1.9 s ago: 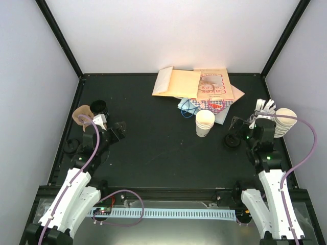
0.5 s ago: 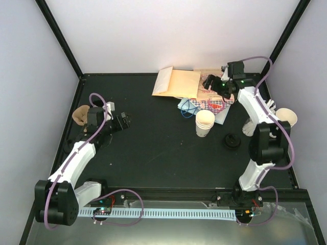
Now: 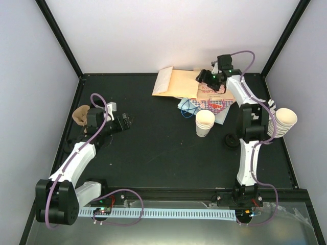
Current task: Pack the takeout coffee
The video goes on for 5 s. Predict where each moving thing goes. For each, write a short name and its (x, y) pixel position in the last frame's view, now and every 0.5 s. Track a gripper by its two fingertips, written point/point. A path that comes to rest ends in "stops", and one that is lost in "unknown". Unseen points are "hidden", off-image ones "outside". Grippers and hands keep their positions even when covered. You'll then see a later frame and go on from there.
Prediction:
tan paper bag: (177, 83) (177, 83) (176, 83) (174, 84) (171, 86) (168, 88) (175, 109) (179, 125) (179, 130) (182, 130) (183, 129)
robot's left gripper: (122, 121)/(135, 117) (124, 121)/(136, 117) (127, 121)/(138, 118) (127, 122)/(139, 119) (125, 121)/(137, 118) (119, 128)/(129, 124) (129, 135)/(138, 134) (138, 140)/(149, 141) (152, 139)/(164, 141) (152, 133)/(157, 133) (154, 133)/(165, 133)
robot's right gripper: (197, 79)/(208, 85) (193, 84)/(201, 89) (191, 85)/(195, 88) (192, 78)/(192, 78) (191, 55)/(191, 55) (178, 85)/(178, 85) (188, 114)/(188, 114) (189, 125)/(189, 125) (187, 127)/(187, 127) stops

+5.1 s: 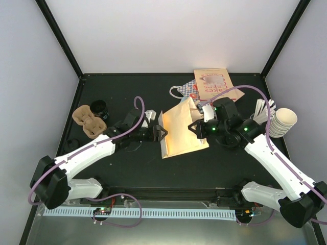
tan paper bag: (183, 129) (183, 130) (179, 132) (178, 125) (179, 116) (169, 133) (165, 132) (166, 131) (166, 131) stops
robot's left gripper: (156, 133)/(167, 133) (161, 135)/(163, 135) (153, 137)/(153, 137) (148, 137)/(150, 136) (129, 135)/(141, 131) (120, 134)/(135, 130) (120, 124)/(135, 121) (136, 127)/(149, 127) (142, 128)/(160, 126) (139, 122)/(154, 119) (133, 117)/(141, 116)
robot's right gripper: (189, 127)/(189, 127) (191, 128)/(191, 128) (193, 125)/(193, 125) (190, 121)/(190, 121) (186, 111)/(186, 111) (163, 121)/(172, 116) (170, 111)/(179, 106) (177, 112)/(193, 105) (175, 114)/(190, 107) (177, 110)/(190, 104) (192, 105)/(197, 103)

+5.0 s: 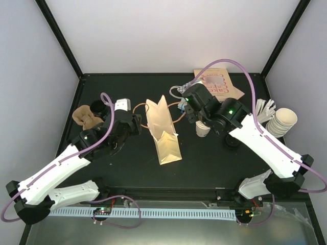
tan paper bag: (163, 131) (164, 131) (165, 131) (165, 131) (165, 129) (157, 125) (163, 120) (172, 120) stops
robot's left gripper: (132, 117)/(140, 116) (135, 120)/(142, 119) (139, 120)/(145, 120) (144, 123)/(155, 123) (148, 125)/(157, 124) (142, 114)/(143, 114) (150, 107)/(150, 107) (141, 105)/(155, 105) (94, 107)/(110, 102) (88, 121)/(103, 113) (88, 118)/(102, 114)
robot's right gripper: (192, 105)/(197, 103) (187, 106)/(196, 102) (176, 106)/(189, 101) (181, 110)/(183, 109) (180, 109)/(181, 108) (184, 105)/(191, 103) (183, 102)/(196, 97) (178, 94)/(194, 90) (190, 97)/(208, 93) (201, 113)/(218, 109) (205, 117)/(222, 113)

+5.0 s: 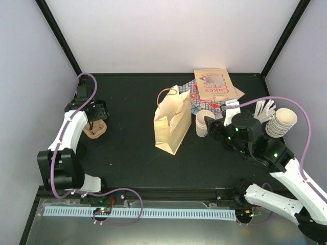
robot's left gripper: (88, 118)/(102, 113) (95, 122)/(107, 119) (100, 128)/(106, 126) (100, 126)/(103, 125) (100, 127)/(106, 125) (102, 127)/(104, 126) (100, 126)/(102, 125) (97, 124)/(99, 123) (104, 126)/(106, 125) (104, 126)/(113, 125) (105, 129)/(110, 129)

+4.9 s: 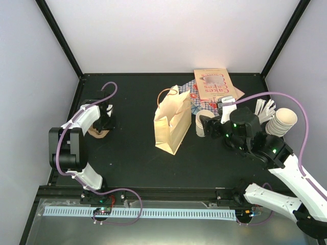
tan paper bag: (172, 120) (172, 120) (172, 120) (172, 120) (172, 120) (172, 120) (172, 120) (172, 120) (174, 122) (177, 126) (174, 124)
brown pulp cup carrier: (91, 122) (91, 122) (91, 122) (91, 123) (91, 125) (89, 125) (85, 122) (88, 121) (99, 125) (104, 128) (105, 130)
robot's left gripper: (104, 129)/(111, 129) (106, 129)/(108, 130) (105, 128)/(111, 128) (107, 127)/(108, 128) (106, 127)/(106, 127) (101, 124)/(101, 125) (95, 116)/(95, 116) (101, 119)/(101, 119) (116, 125)/(117, 126) (120, 124)/(124, 128) (119, 125)/(128, 130)

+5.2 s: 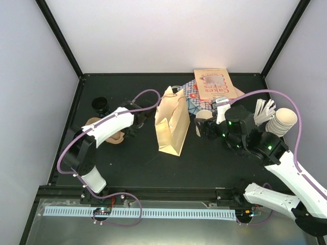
robot's left gripper: (116, 126)/(126, 130) (99, 127)/(115, 128) (98, 129)/(114, 129) (97, 130)/(111, 129) (100, 130)/(109, 129) (98, 126)/(107, 125) (98, 125)/(107, 124) (98, 126)/(109, 125) (104, 128)/(116, 127) (121, 132)/(132, 132) (121, 132)/(131, 132)

